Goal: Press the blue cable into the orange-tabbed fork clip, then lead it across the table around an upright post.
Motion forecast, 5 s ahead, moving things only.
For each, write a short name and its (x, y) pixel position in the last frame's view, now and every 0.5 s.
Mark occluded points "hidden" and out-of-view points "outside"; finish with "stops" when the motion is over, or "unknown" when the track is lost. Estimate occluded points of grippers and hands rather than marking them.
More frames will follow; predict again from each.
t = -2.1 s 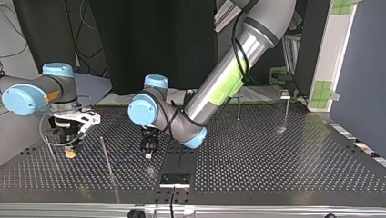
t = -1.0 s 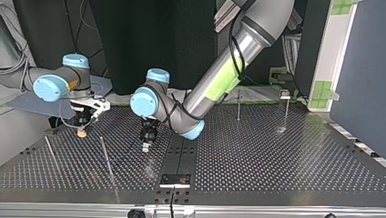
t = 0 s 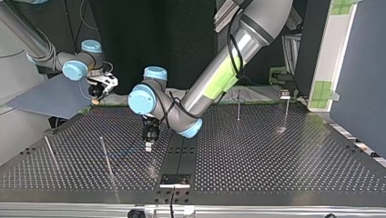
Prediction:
robot's left gripper: (150, 146) (149, 147) (149, 147) (149, 147) (149, 147) (150, 146) (152, 151) (149, 137) (156, 144) (153, 145) (158, 145)
robot's right gripper: (97, 99) (96, 93) (91, 94) (95, 91) (98, 87) (99, 87) (100, 87) stops

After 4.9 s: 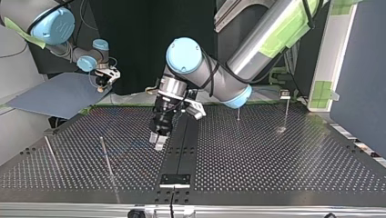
robot's left gripper: (156, 145) (166, 145) (173, 136) (187, 124) (200, 106) (209, 88) (216, 74) (219, 63) (218, 55) stops

